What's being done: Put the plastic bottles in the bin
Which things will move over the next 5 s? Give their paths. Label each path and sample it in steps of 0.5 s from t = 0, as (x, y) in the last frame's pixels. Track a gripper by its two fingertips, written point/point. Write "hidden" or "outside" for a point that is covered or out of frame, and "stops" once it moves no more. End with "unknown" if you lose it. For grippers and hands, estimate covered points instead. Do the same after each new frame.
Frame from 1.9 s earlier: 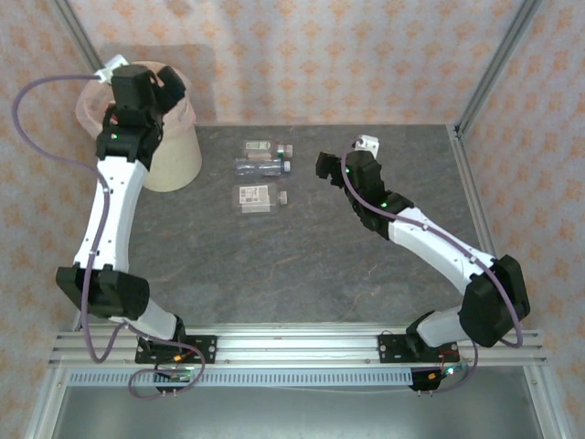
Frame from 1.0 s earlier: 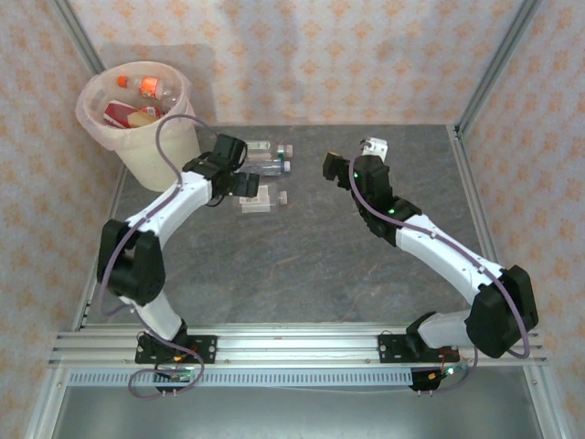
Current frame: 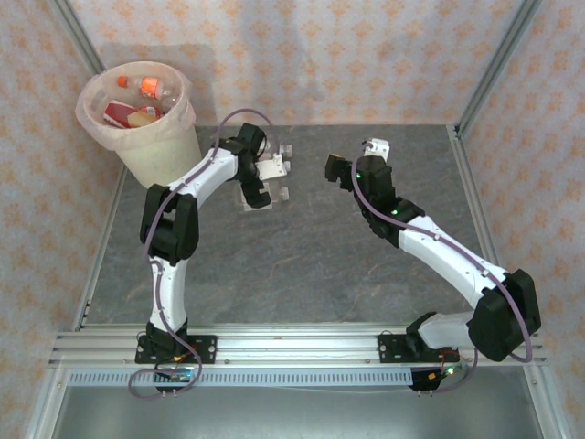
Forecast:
square clear bottle with white label: (261, 196) (255, 191) (266, 208) (275, 218) (258, 195) (207, 133) (156, 72) (131, 48) (147, 80) (154, 99) (154, 101)
robot's left gripper: (254, 174)/(263, 201) (258, 176)/(262, 203) (261, 187)/(266, 209) (273, 204)/(285, 226) (271, 210)/(281, 231) (268, 169)/(277, 181) (172, 69)/(191, 69) (131, 76)/(145, 66) (143, 91)/(162, 70) (112, 87)/(139, 61) (138, 103)/(161, 79)

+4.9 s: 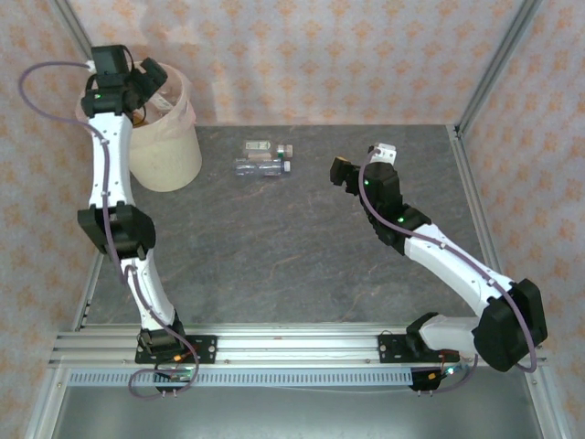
slim bluish clear bottle: (262, 167) (262, 167) (262, 167) (261, 170) (258, 174) (256, 178) (244, 168) (230, 154) hidden (154, 79) hidden
robot's left gripper: (131, 99)/(154, 74) (150, 104)/(174, 80) (168, 90)/(207, 78) (244, 139)/(270, 158) (259, 146)/(274, 169) (255, 166)/(268, 187) (249, 173)/(259, 192) (234, 140)/(245, 149) (113, 67)/(130, 61) (129, 73)/(139, 62) (145, 77)/(156, 61)

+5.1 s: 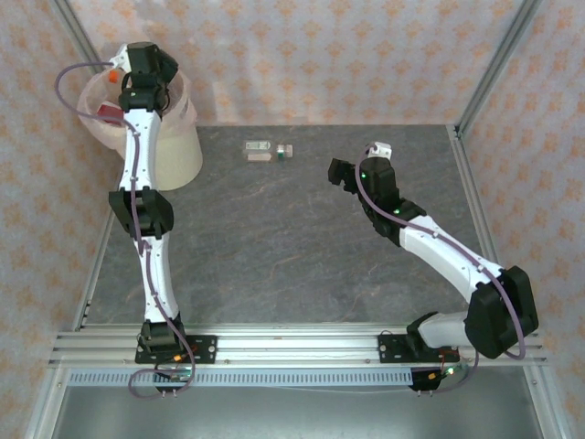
clear bottle with green neck band: (267, 151) (267, 151) (267, 151) (267, 151) (267, 151) (267, 151) (264, 151) (261, 158) (257, 169) stops
robot's left gripper: (146, 81)/(160, 60) (114, 54)/(136, 23) (147, 75)/(167, 50) (156, 56)/(182, 34) (251, 80)/(282, 89) (277, 131)/(296, 150) (272, 141)/(288, 161) (268, 165)/(282, 185) (241, 142)/(272, 150) (237, 164)/(263, 151) (237, 179)/(254, 164)
robot's right gripper: (339, 161)/(371, 168) (338, 162)/(370, 169) (337, 164)/(369, 171) (337, 164)/(369, 171) (349, 164)/(382, 172) (364, 169)/(398, 179) (365, 170)/(398, 180) (363, 172)/(396, 181) (359, 172)/(393, 181) (355, 174)/(389, 181) (360, 173)/(395, 178)

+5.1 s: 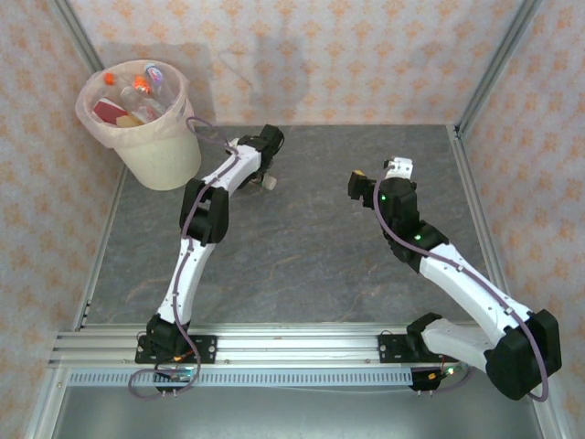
clear bottle with green neck band: (254, 171) (238, 161) (222, 151) (192, 136) (103, 103) (116, 102) (126, 102) stops
robot's left gripper: (236, 179)/(251, 166) (237, 178)/(249, 170) (235, 158)/(252, 152) (171, 118)/(190, 110) (77, 90)/(94, 77) (85, 95)/(98, 79) (92, 99)/(116, 72) (99, 86)/(121, 60) (93, 86)/(120, 61) (105, 116)/(140, 95) (138, 205)/(168, 186)
robot's right gripper: (360, 173)/(395, 178) (361, 174)/(396, 179) (349, 173)/(382, 176) (298, 181)/(325, 170) (288, 172)/(315, 160) (288, 171)/(316, 160) (289, 171)/(317, 160) (290, 171)/(319, 160) (293, 168)/(322, 159) (339, 155)/(375, 156) (403, 175)/(437, 190)

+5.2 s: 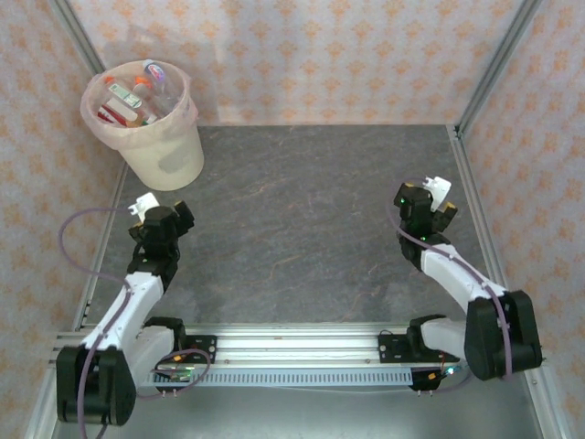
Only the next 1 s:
robot's left gripper: (144, 222)/(176, 205) (172, 210)/(203, 205) (172, 206)/(204, 202)
robot's right gripper: (414, 188)/(446, 203) (408, 194)/(438, 206) (396, 204)/(427, 211)

